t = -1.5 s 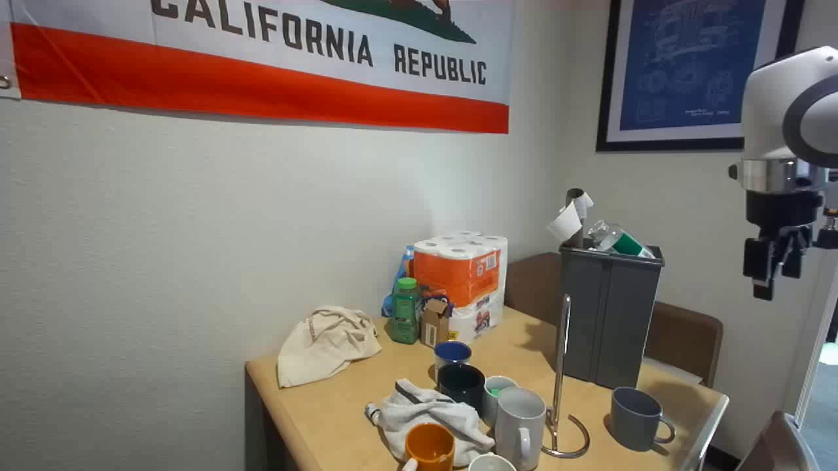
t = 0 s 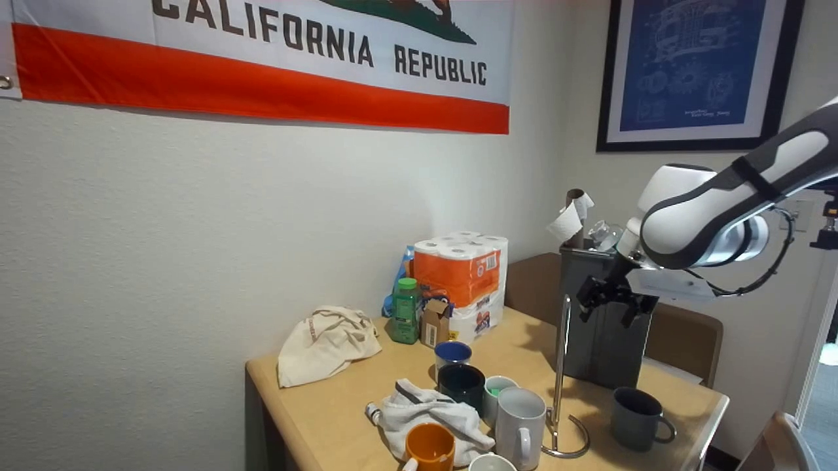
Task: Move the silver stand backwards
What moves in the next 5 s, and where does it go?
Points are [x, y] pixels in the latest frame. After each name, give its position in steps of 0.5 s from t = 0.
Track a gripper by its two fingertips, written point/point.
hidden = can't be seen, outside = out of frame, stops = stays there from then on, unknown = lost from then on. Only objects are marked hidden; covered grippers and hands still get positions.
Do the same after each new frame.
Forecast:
silver stand: [562, 385] [562, 385] [562, 385] [563, 386] [565, 387] [569, 391] [562, 381] [546, 355] [526, 344] [513, 337] [506, 329]
gripper: [622, 324]/[584, 319] [592, 313]/[555, 306] [582, 315]/[544, 310] [581, 315]/[542, 313] [579, 325]/[556, 325] [572, 331]/[566, 330] [569, 327]/[564, 327] [554, 304]/[549, 304] [537, 301]/[533, 301] [523, 297]/[518, 296] [518, 292]/[513, 291]

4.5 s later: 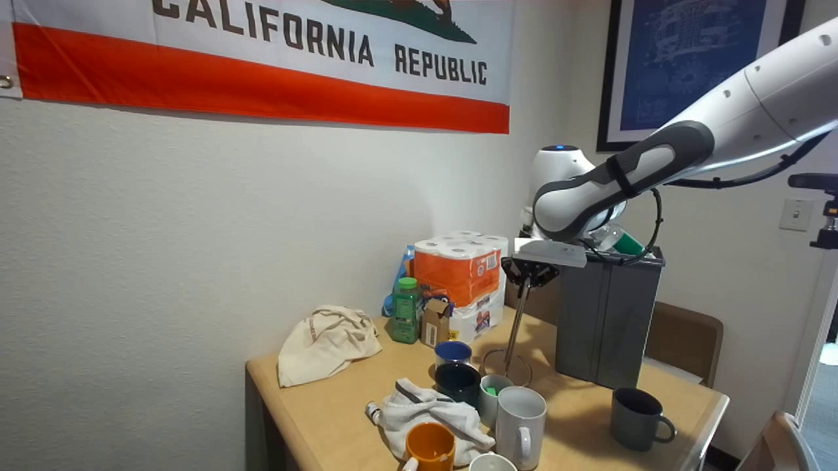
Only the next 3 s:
silver stand: [513, 338] [506, 330] [499, 322] [502, 323] stops
gripper: [524, 297]/[519, 297] [518, 292]/[513, 291] [530, 290]/[509, 286] [531, 277]/[496, 273] [534, 248]/[497, 248] [569, 253]/[529, 257] [603, 290]/[560, 297]

